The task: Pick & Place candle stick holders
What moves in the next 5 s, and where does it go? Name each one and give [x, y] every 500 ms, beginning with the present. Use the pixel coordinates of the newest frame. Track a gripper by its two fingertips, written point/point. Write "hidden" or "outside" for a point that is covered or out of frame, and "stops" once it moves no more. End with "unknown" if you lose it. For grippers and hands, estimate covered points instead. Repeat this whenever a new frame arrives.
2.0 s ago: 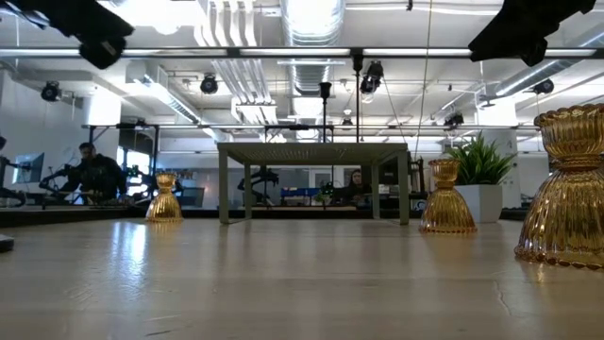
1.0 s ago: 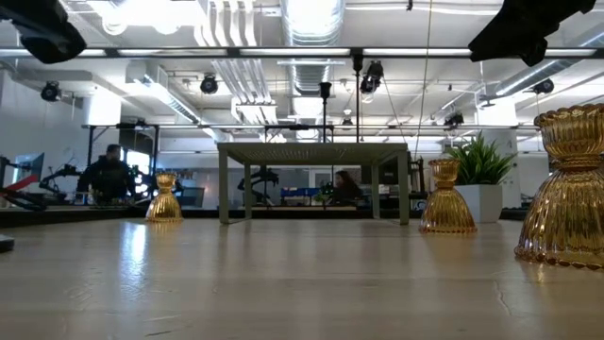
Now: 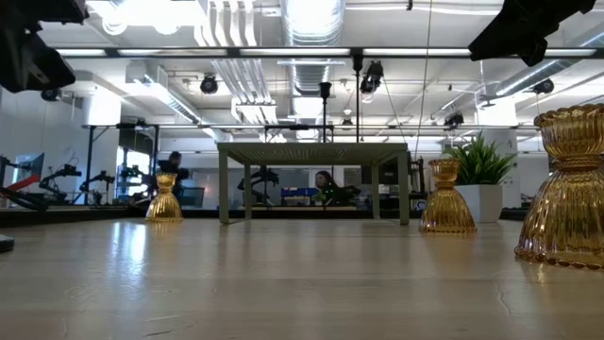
short black candlestick holder: [4, 243] [4, 243] [4, 243] [4, 243] [4, 243] [4, 243] [4, 243] [9, 201] [132, 82] [217, 56] [272, 54]
robot's left gripper: [19, 87]/[19, 87] outside outside [17, 119]/outside [16, 130]/outside [3, 123]/outside outside [16, 126]/[10, 124] [156, 24]/[155, 21] [233, 13]/[233, 11] [271, 33]/[272, 32]

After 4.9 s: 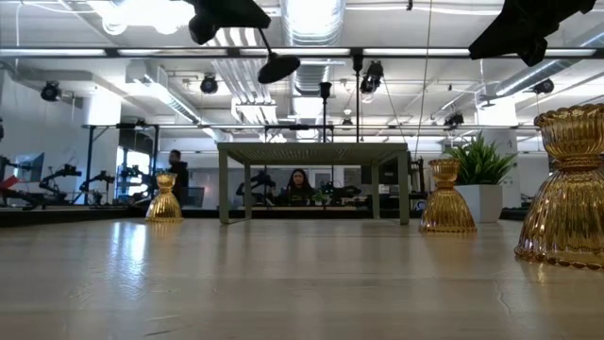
short black candlestick holder: [272, 51] [275, 64] [278, 81] [281, 100] [283, 113] [280, 115] [277, 114] [283, 115] [287, 116] stops
robot's left gripper: [268, 26]/[269, 25] [276, 46]/[276, 45] [281, 57]/[282, 56] [286, 88]/[286, 87] [289, 108]/[290, 108] [286, 106]/[286, 105] [280, 108]/[281, 107] [288, 116]/[289, 115] [291, 120]/[292, 120] stops

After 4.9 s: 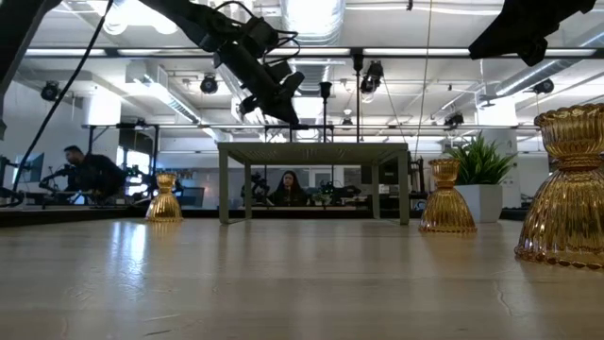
robot's left gripper: [295, 122]/[296, 122] [296, 127]/[298, 126] [293, 129]/[297, 127] [288, 124]/[297, 121] [257, 103]/[263, 100] [204, 21]/[203, 4] [114, 18]/outside [119, 86]/[88, 66] [110, 72]/[70, 46] [57, 55]/outside [8, 41]/outside

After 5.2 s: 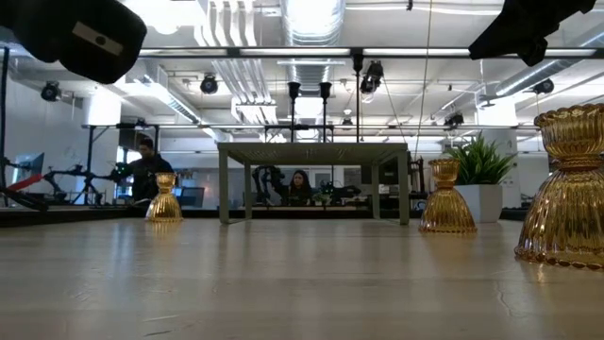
tall black candlestick holder: hidden hidden hidden hidden [49, 135] [226, 89] [303, 72] [303, 50] [278, 39] [259, 67] [259, 82]
robot's left gripper: [12, 14]/outside outside outside outside outside outside [301, 1]/outside outside outside [256, 41]/[256, 40] [263, 83]/[264, 83]

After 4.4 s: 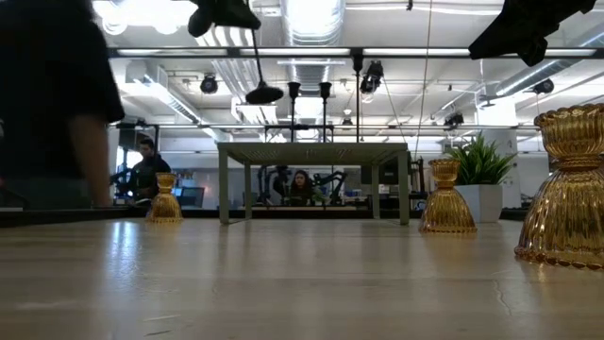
tall black candlestick holder: [260, 64] [259, 79] [258, 94] [260, 100] [263, 100] stops
robot's left gripper: [258, 28]/[259, 27] [262, 79]/[262, 79] [258, 88]/[259, 88] [263, 96]/[264, 95] [267, 98]/[268, 98] [269, 97]/[269, 97] [269, 97]/[270, 97] [274, 99]/[275, 98] [273, 99]/[274, 98] [271, 102]/[274, 101] [266, 105]/[273, 103]

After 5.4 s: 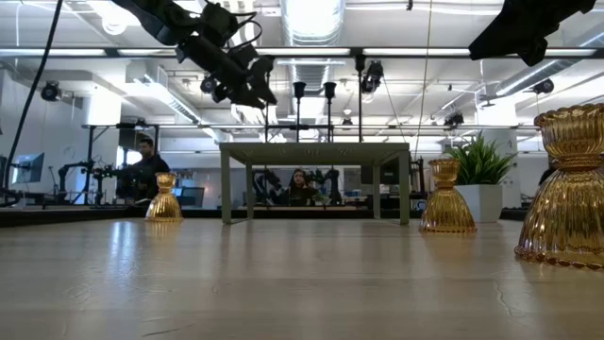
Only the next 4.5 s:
robot's left gripper: [264, 106]/[275, 101] [255, 105]/[266, 100] [220, 89]/[230, 82] [167, 90]/[179, 78] [128, 147]/[148, 141] [140, 172]/[159, 171] [142, 179]/[159, 178] [139, 186]/[158, 185] [151, 181]/[175, 183] [158, 194]/[181, 197]

